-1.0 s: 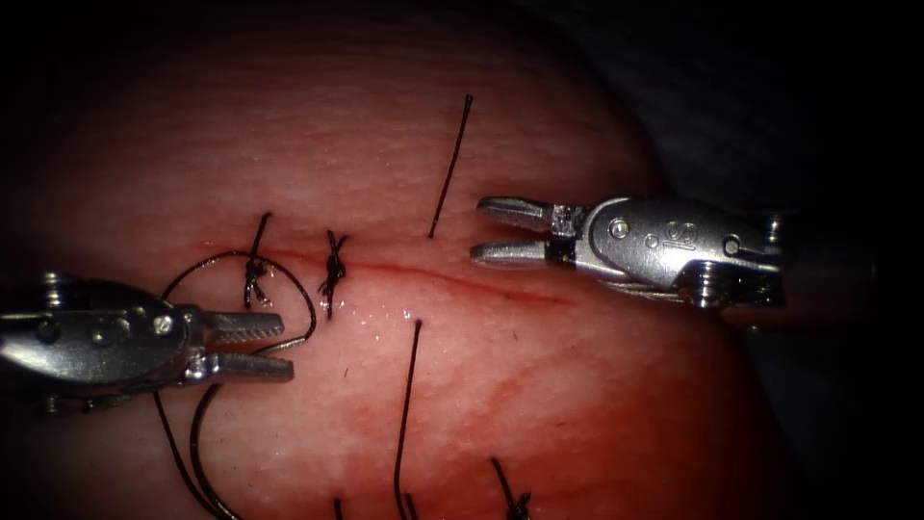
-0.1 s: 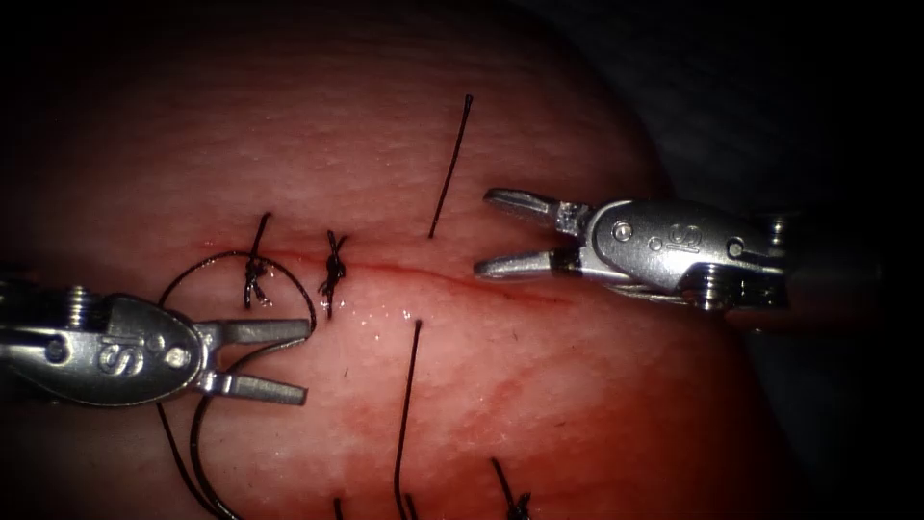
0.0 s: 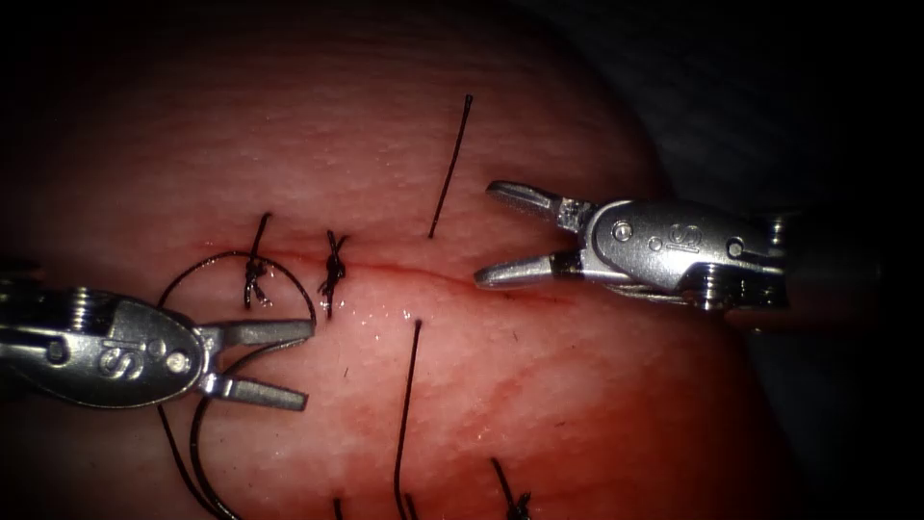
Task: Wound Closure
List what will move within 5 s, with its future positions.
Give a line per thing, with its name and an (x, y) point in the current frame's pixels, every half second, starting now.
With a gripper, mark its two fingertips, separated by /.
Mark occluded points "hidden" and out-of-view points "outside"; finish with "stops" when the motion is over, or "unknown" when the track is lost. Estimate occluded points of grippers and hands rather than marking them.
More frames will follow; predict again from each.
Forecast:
black suture thread: (410, 378) (410, 378) (410, 378) (410, 378) (400, 378) (424, 365) (437, 352) (438, 341) (445, 313) (447, 293) (452, 283)
left gripper: (313, 328)/(306, 403) (370, 362)/(351, 445) (407, 393)/(385, 459) (430, 422)/(411, 472) (429, 452)/(423, 469) (467, 400)/(460, 418) (482, 370)/(475, 389) (479, 360)/(464, 403) (469, 338)/(420, 473) (464, 386)/(412, 507) (524, 412)/(476, 518)
right gripper: (488, 188)/(476, 277) (491, 190)/(478, 281) (498, 208)/(488, 299) (504, 212)/(494, 303) (502, 221)/(492, 313) (460, 240)/(454, 332) (408, 270)/(408, 337) (386, 290)/(387, 306) (398, 240)/(399, 256) (400, 200)/(401, 216) (400, 179)/(401, 194)

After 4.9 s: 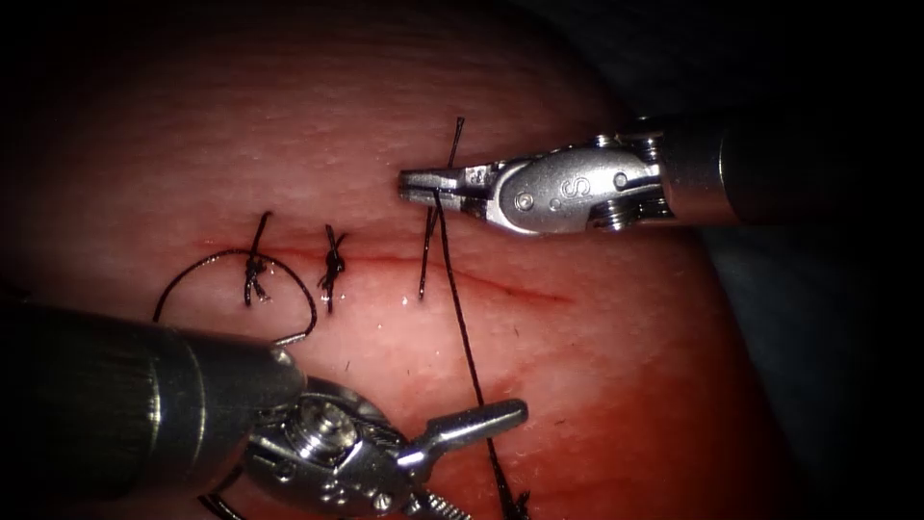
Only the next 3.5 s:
black suture thread: (452, 283) (455, 283) (457, 283) (383, 281) (289, 277) (274, 260) (245, 254) (245, 254)
left gripper: (524, 412)/(476, 518) outside outside outside (271, 402)/(266, 426) (221, 373)/(215, 397) (195, 328)/(191, 355) (204, 337)/(199, 364)
right gripper: (400, 179)/(401, 194) (400, 179)/(401, 194) (400, 179)/(401, 194) (404, 215)/(406, 229) (410, 260)/(411, 273) (437, 266)/(435, 360) (530, 274)/(524, 373) (544, 260)/(536, 361)

